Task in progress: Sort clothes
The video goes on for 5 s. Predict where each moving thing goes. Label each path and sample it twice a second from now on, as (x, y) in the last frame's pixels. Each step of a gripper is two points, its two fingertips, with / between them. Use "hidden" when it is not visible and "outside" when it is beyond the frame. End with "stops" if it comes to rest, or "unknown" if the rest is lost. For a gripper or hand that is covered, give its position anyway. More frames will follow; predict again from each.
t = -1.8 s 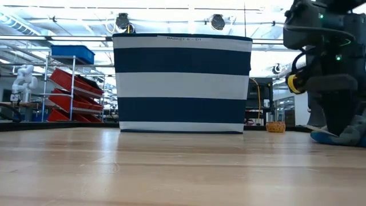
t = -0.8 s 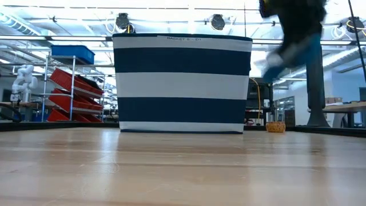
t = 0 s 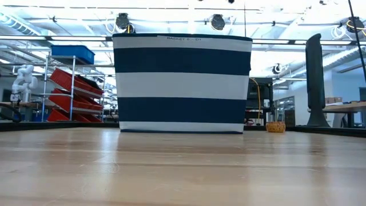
robot's right gripper: outside (166, 33)/(166, 34) (156, 58)/(156, 59) (162, 67)/(166, 70) (169, 36)/(176, 42) (197, 13)/(201, 24) outside/(229, 1) outside (365, 26)/(363, 40) outside outside

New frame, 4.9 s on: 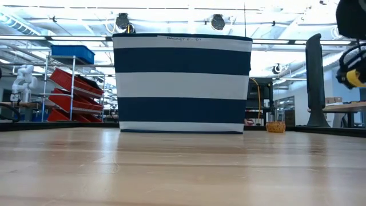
black, purple and teal socks: hidden hidden (353, 103) (297, 37) (244, 13) (208, 24) hidden hidden hidden hidden hidden
robot's right gripper: outside outside outside (298, 30)/(298, 31) (241, 6)/(241, 6) (206, 12)/(206, 13) (204, 64)/(204, 64) (218, 78)/(218, 78) (213, 76)/(214, 76) (214, 77)/(220, 76) (209, 43)/(216, 47)

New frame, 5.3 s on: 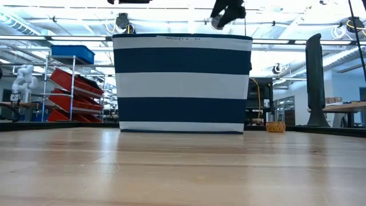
robot's left gripper: outside outside (123, 5)/outside (116, 46)/(117, 40) (105, 42)/(104, 33) (102, 42)/(98, 33) (100, 41)/(98, 38) (101, 60)/(100, 59) stops
robot's right gripper: (213, 17)/(218, 27) outside outside/(266, 2) (282, 11)/(272, 36) outside/(286, 25) (309, 3)/(289, 27) (301, 30)/(284, 52) (294, 45)/(281, 61) stops

